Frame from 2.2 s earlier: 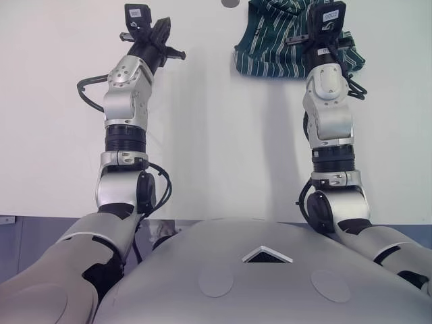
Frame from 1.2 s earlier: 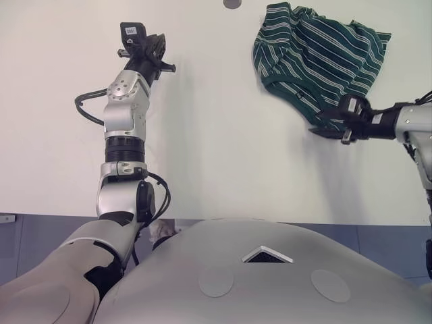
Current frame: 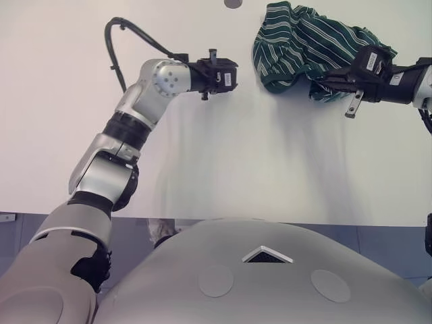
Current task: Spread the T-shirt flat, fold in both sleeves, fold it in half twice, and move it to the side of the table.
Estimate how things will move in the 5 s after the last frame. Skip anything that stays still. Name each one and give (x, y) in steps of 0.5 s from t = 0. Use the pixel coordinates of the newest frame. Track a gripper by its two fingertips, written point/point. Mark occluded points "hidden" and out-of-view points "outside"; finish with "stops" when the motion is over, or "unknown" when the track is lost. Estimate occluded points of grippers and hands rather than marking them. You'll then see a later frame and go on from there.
green striped T-shirt: (320, 54) (316, 59) (312, 64) (291, 37) (267, 19) (249, 43) (243, 128) (247, 58) (253, 16) (249, 50) (239, 102)
left gripper: (234, 81)/(236, 85) (243, 81)/(245, 85) (253, 81)/(254, 85) outside outside outside (159, 148)/(158, 153) outside outside outside (161, 89)/(164, 98)
right gripper: (315, 81)/(317, 77) (315, 87)/(316, 83) (315, 93)/(315, 89) outside outside outside (320, 156)/(319, 151) outside outside outside (307, 98)/(309, 87)

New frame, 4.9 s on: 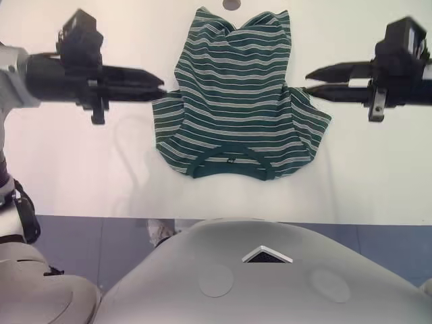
green striped T-shirt: (238, 101) (242, 107) (243, 112) (243, 112) (245, 112) (248, 112) (246, 112) (244, 111) (240, 110) stops
left gripper: (164, 82)/(167, 93) (151, 114)/(151, 117) (151, 117)/(151, 120) (147, 114)/(147, 117) (169, 114)/(170, 118) (207, 128)/(208, 133) (204, 114)/(206, 118) (201, 100)/(203, 103) (186, 102)/(190, 117) (168, 136)/(166, 153) (189, 156)/(185, 167)
right gripper: (303, 90)/(305, 77) (323, 128)/(323, 125) (305, 102)/(305, 99) (300, 92)/(301, 89) (311, 110)/(314, 106) (342, 140)/(351, 134) (328, 136)/(333, 131) (315, 132)/(315, 129) (291, 133)/(294, 117) (299, 167)/(299, 152) (284, 171)/(285, 167)

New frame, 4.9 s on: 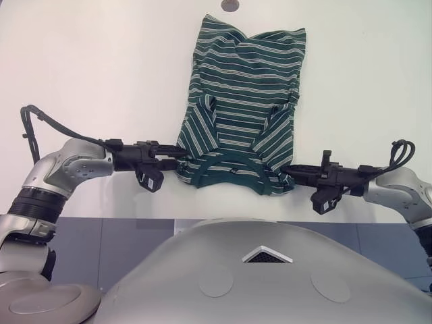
green striped T-shirt: (240, 109) (235, 121) (232, 100) (229, 79) (224, 67) (216, 62) (209, 57) (211, 66) (218, 75) (208, 60) (210, 61)
left gripper: (190, 153)/(185, 165) (187, 169)/(186, 175) (202, 135)/(202, 139) (217, 100)/(218, 103) (216, 88)/(217, 93) (203, 92)/(204, 99) (190, 96)/(191, 105) (188, 103)/(188, 106) (179, 64)/(180, 67) (175, 41)/(178, 45) (181, 59)/(183, 63)
right gripper: (280, 171)/(281, 167) (301, 171)/(300, 163) (292, 121)/(292, 115) (283, 71)/(283, 66) (273, 61)/(274, 56) (263, 77)/(264, 71) (253, 93)/(254, 87) (250, 100)/(250, 96) (249, 59)/(251, 53) (246, 52)/(252, 42) (240, 57)/(242, 52)

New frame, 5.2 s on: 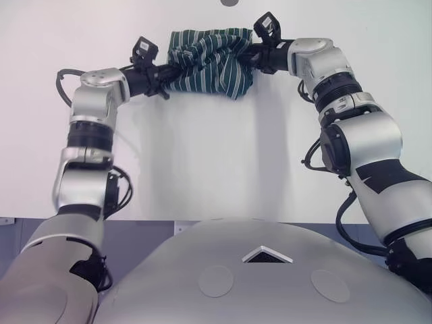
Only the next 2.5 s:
green striped T-shirt: (211, 62) (230, 114) (230, 113) (228, 106) (227, 98) (225, 92)
left gripper: (184, 67)/(185, 71) (185, 127)/(185, 131) (192, 113)/(193, 119) (176, 91)/(177, 95) (159, 68)/(162, 72) (146, 51)/(149, 53)
right gripper: (237, 59)/(238, 55) (257, 108)/(259, 99) (252, 99)/(254, 93) (250, 89)/(251, 85) (248, 80)/(249, 76) (246, 73)/(247, 70)

